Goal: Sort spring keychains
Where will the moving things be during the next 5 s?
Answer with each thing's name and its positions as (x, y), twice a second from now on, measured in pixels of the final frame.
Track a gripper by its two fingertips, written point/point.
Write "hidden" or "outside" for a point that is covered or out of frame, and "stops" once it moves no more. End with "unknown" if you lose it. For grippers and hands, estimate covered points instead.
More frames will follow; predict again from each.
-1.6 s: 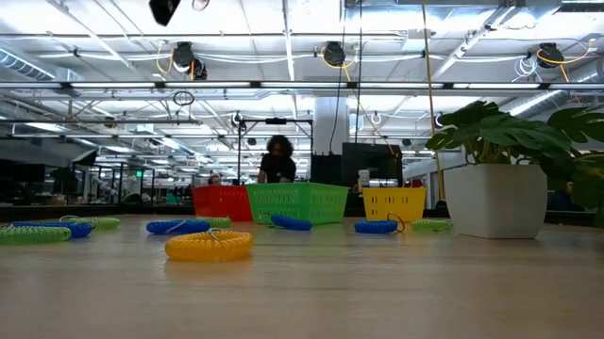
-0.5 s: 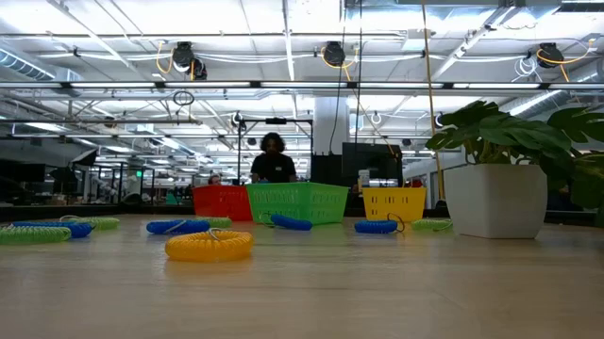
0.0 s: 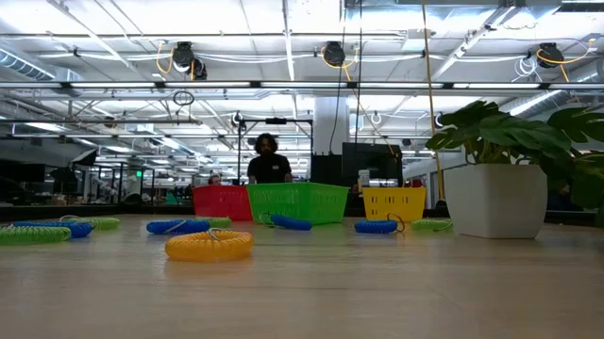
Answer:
yellow spring keychain: hidden hidden hidden hidden (456, 4) (450, 17) (429, 57) (407, 82) (383, 95) (388, 139) hidden
robot's right gripper: outside outside outside outside outside (453, 10)/(453, 11) (422, 59)/(422, 59) (408, 86)/(408, 86) (381, 98)/(381, 98) (388, 144)/(388, 144) (389, 187)/(389, 187)

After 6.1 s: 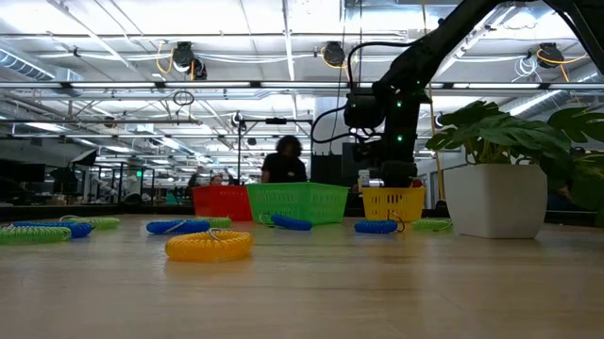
robot's left gripper: outside outside outside outside outside outside outside outside outside (221, 51)/(147, 29) (244, 161)/(165, 154)
robot's right gripper: (391, 214)/(391, 211) (390, 211)/(390, 206) (365, 159)/(368, 158) (340, 59)/(345, 67) outside outside outside outside outside outside outside

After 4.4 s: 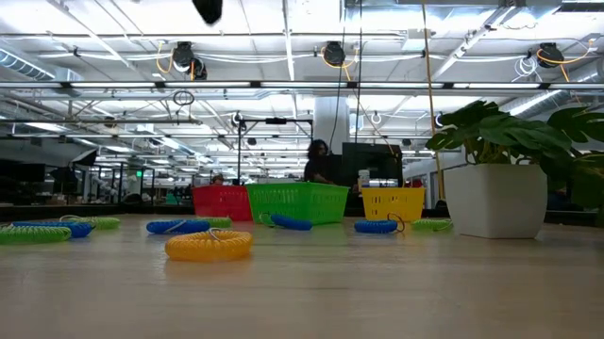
yellow spring keychain: (209, 246) (206, 246) (203, 246) (214, 246) (227, 213) (234, 165) hidden hidden hidden hidden hidden
robot's left gripper: (217, 27)/(147, 3) (244, 134)/(167, 122) (203, 244)/(118, 254) (199, 262)/(138, 268) (165, 248)/(163, 248) (220, 74)/(220, 73) outside outside outside outside outside

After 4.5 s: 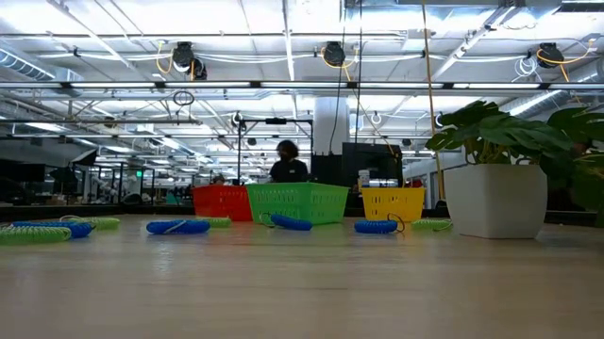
yellow spring keychain: hidden hidden hidden hidden hidden hidden hidden (383, 76) (381, 109) (383, 151) hidden
robot's right gripper: outside outside outside outside outside outside (379, 2)/(379, 2) (385, 81)/(385, 81) (385, 100)/(385, 100) (386, 155)/(386, 155) (394, 202)/(394, 202)

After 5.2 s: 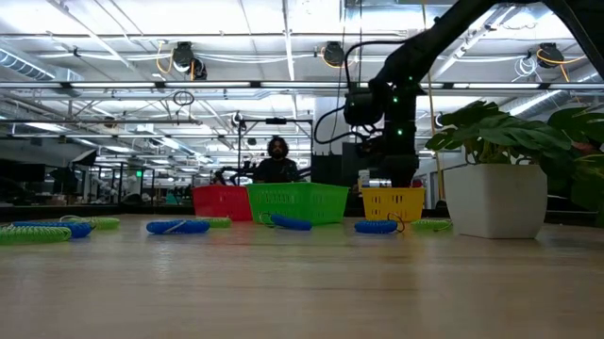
green spring keychain: (431, 225) (431, 225) (431, 225) (431, 225) (431, 225) (431, 225) (431, 225) (431, 225) (433, 225) (437, 226) (415, 201)
plant in white pot: (508, 171) (508, 171) (508, 171) (508, 171) (508, 171) (508, 171) (508, 171) (508, 171) (522, 170) stops
robot's right gripper: (399, 204)/(399, 203) (401, 201)/(400, 196) (399, 151)/(399, 148) (385, 84)/(391, 85) (381, 57)/(396, 67) (406, 97)/(425, 103) (417, 144)/(436, 147) (420, 188)/(439, 189) (436, 224)/(454, 223) (438, 236)/(444, 235) (434, 212)/(434, 212)

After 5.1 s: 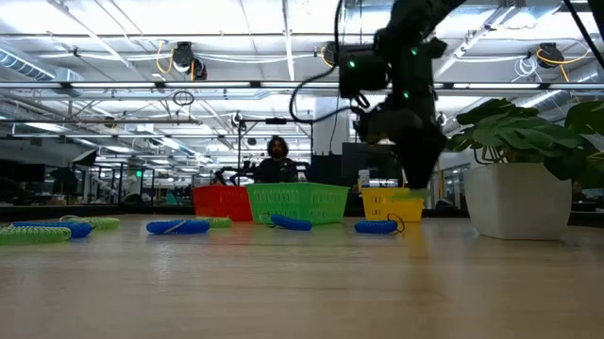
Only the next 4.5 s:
green spring keychain: (410, 195) (394, 108) (368, 123) (342, 139) (322, 151) hidden hidden hidden hidden hidden
robot's right gripper: (423, 196)/(423, 196) (408, 111)/(408, 111) (417, 86)/(417, 86) (375, 119)/(375, 119) (320, 165)/(320, 165) (301, 205)/(301, 205) (298, 205)/(301, 204) (293, 178)/(298, 177) (299, 115)/(305, 118) (318, 58)/(323, 66)

